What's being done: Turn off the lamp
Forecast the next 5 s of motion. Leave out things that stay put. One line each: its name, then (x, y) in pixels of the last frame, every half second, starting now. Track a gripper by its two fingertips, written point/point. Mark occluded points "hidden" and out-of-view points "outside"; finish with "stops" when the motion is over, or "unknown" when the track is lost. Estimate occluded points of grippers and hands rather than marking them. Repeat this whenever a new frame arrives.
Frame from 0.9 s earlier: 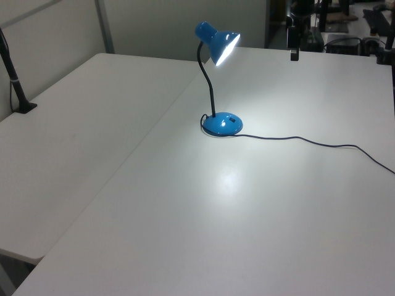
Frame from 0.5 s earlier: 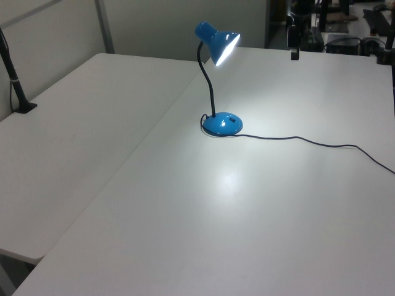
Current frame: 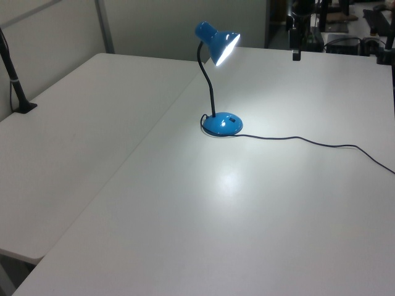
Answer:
gripper: (303, 50)/(297, 60) (287, 69)/(287, 70) (258, 93)/(258, 93) (243, 100)/(243, 100) (240, 113)/(240, 114) (237, 120)/(237, 120) (237, 119)/(237, 119) (233, 117)/(233, 117) (234, 121)/(234, 121) (240, 125)/(240, 125) (283, 90)/(283, 92)

